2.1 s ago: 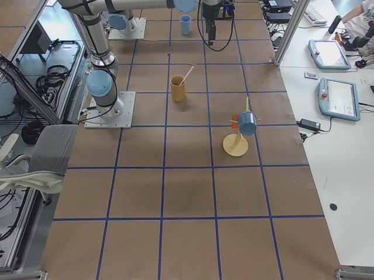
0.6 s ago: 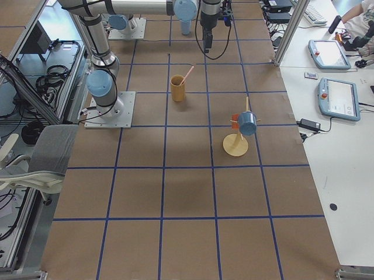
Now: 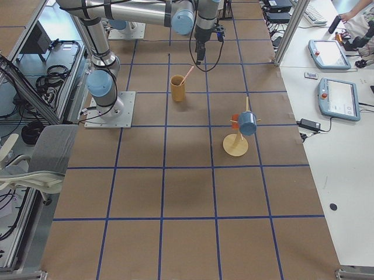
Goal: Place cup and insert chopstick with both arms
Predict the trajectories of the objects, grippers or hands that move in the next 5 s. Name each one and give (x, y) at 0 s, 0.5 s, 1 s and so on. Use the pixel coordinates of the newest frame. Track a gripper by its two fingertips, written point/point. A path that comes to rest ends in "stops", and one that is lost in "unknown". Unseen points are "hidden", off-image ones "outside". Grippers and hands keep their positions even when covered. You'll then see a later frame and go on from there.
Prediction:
left gripper: (198, 65)/(199, 62) (196, 67)/(198, 65) (195, 70)/(196, 67) (193, 72)/(195, 70) (192, 74)/(194, 72) (192, 75)/(194, 73) (192, 76)/(193, 74) (190, 77)/(192, 75) (189, 77)/(191, 75) (191, 72)/(192, 70) (193, 66)/(194, 65)

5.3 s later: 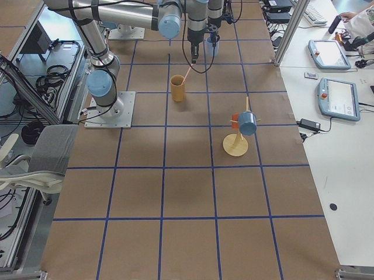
light blue cup: (213, 47) (212, 51) (212, 54) stops
pink chopstick: (187, 74) (193, 66) (200, 57) (207, 48) (216, 39) (219, 34) (215, 38) (213, 44) (216, 46) (217, 48) (217, 51)
left gripper: (193, 63)/(195, 62) (199, 53)/(200, 52) (205, 43)/(206, 42) (212, 34)/(213, 33) (218, 25)/(219, 24) (221, 21)/(222, 21) (218, 26)/(219, 25) (215, 33)/(216, 31) (215, 36)/(216, 33) (214, 38)/(216, 34) (213, 39)/(216, 35)
right gripper: (214, 45)/(214, 40) (215, 38)/(215, 34) (216, 31)/(217, 27) outside outside outside outside outside outside outside outside

